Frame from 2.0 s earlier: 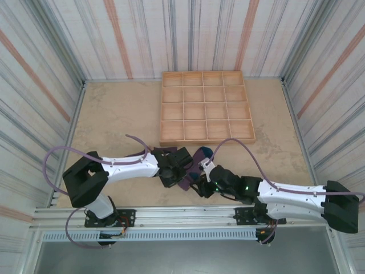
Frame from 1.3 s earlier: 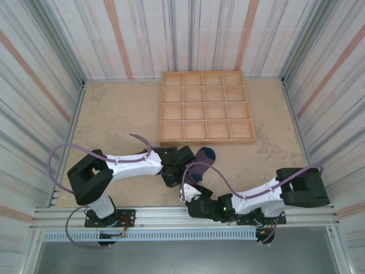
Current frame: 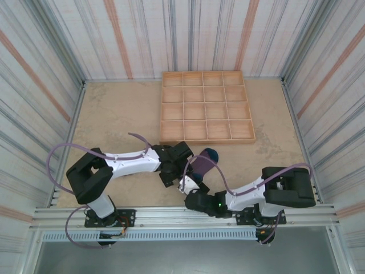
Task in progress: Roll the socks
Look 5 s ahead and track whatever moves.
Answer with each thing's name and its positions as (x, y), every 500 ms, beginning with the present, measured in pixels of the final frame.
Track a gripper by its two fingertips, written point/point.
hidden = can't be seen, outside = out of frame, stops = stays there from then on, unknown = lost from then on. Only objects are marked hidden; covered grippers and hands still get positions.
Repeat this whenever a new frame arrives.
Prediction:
robot's left gripper: (173, 183)/(189, 173) (167, 178)/(184, 169) (166, 176)/(183, 167) (174, 175)/(187, 168) (183, 174)/(195, 169) (187, 172)/(194, 169) (191, 170)/(193, 169) (189, 170)/(191, 169) stops
robot's right gripper: (185, 185)/(186, 184) (188, 181)/(190, 180) (191, 178)/(192, 177) (198, 174)/(199, 175) (197, 174)/(197, 175) (197, 174)/(198, 174) (198, 172)/(199, 174) (201, 170)/(210, 172) (195, 185)/(205, 177) (186, 182)/(193, 173) (191, 178)/(194, 175)

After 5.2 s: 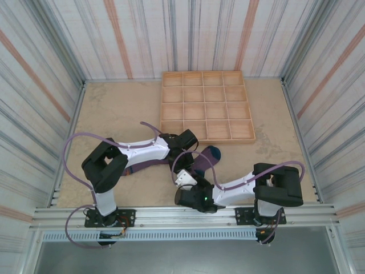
robot's left gripper: (187, 172)/(189, 171) (179, 174)/(194, 168) (176, 172)/(194, 164) (178, 168)/(193, 161) (181, 169)/(195, 163) (184, 168)/(196, 164) (192, 165)/(196, 163) (192, 165)/(193, 165) (186, 166)/(188, 166) stops
robot's right gripper: (192, 177)/(192, 176) (193, 177)/(194, 176) (195, 175)/(196, 175) (197, 172)/(198, 172) (199, 170)/(200, 170) (199, 170)/(200, 170) (199, 169)/(200, 170) (197, 167)/(202, 170) (197, 178)/(210, 174) (191, 181)/(202, 169) (187, 176)/(195, 166)

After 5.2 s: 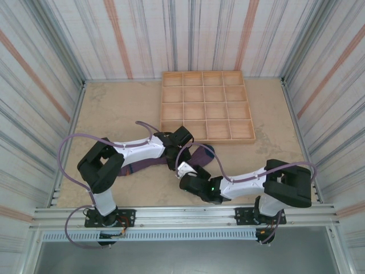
robot's left gripper: (186, 167)/(188, 167) (179, 170)/(190, 164) (174, 169)/(189, 160) (177, 164)/(191, 155) (174, 161)/(188, 153) (177, 166)/(190, 160) (181, 162)/(190, 158) (188, 163)/(192, 161) stops
robot's right gripper: (187, 175)/(194, 166) (190, 170)/(191, 169) (189, 170)/(191, 169) (189, 169)/(190, 169) (190, 167)/(191, 167) (193, 166)/(194, 166) (193, 166)/(194, 167) (196, 169)/(198, 169) (201, 170)/(211, 172) (197, 173)/(211, 165) (190, 177)/(200, 166)

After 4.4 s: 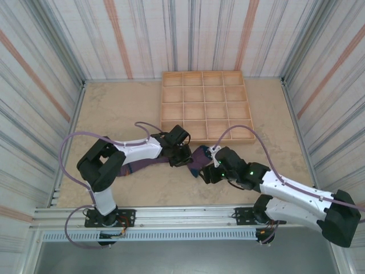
robot's left gripper: (188, 163)/(192, 161) (188, 164)/(192, 162) (188, 164)/(191, 162) (188, 163)/(191, 161) (185, 164)/(196, 157) (183, 162)/(195, 155) (184, 159)/(191, 155) (187, 157)/(188, 156) (194, 163)/(195, 162) (195, 166)/(197, 165) (195, 166)/(197, 165)
robot's right gripper: (199, 172)/(212, 166) (190, 178)/(201, 166) (189, 173)/(197, 164) (192, 168)/(194, 166) (192, 163)/(193, 162) (190, 161)/(192, 160) (190, 160)/(192, 160) (191, 160)/(193, 160) (200, 164)/(208, 165) (202, 169)/(214, 165) (193, 175)/(203, 165)

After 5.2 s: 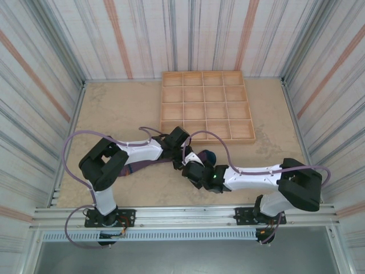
purple sock with teal toe: (204, 161) (204, 161) (202, 159) (201, 156) (202, 153) (203, 153) (204, 154) (204, 157) (200, 164) stops
robot's left gripper: (195, 167)/(197, 165) (194, 166)/(196, 165) (187, 168)/(199, 161) (182, 168)/(194, 161) (183, 161)/(194, 156) (190, 154)/(199, 151) (196, 153)/(198, 152) (195, 157)/(197, 157) (191, 166)/(192, 166) stops
robot's right gripper: (193, 174)/(203, 165) (195, 170)/(202, 165) (195, 169)/(197, 168) (198, 163)/(200, 163) (198, 158)/(199, 158) (200, 158)/(201, 158) (202, 158)/(203, 159) (199, 166)/(209, 166) (195, 176)/(207, 167) (192, 173)/(201, 168) (195, 171)/(197, 170)

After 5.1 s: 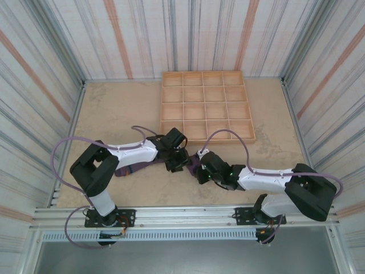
purple sock with teal toe: (197, 164) (198, 158) (199, 158) (200, 157) (200, 157) (199, 160) (197, 163) (197, 164) (197, 164) (197, 163) (197, 160)
robot's left gripper: (183, 170)/(192, 165) (176, 169)/(193, 161) (181, 162)/(194, 157) (185, 160)/(198, 156) (190, 157)/(198, 154) (194, 156)/(196, 155) (191, 162)/(193, 161) (189, 166)/(191, 165) (188, 166)/(190, 165) (182, 169)/(193, 163) (180, 166)/(191, 160)
robot's right gripper: (195, 170)/(197, 169) (196, 163)/(198, 163) (200, 162)/(201, 163) (199, 161)/(200, 162) (198, 160)/(200, 161) (200, 158)/(206, 160) (194, 165)/(207, 159) (189, 174)/(199, 165) (190, 170)/(196, 166) (194, 168)/(197, 167) (197, 162)/(199, 161)

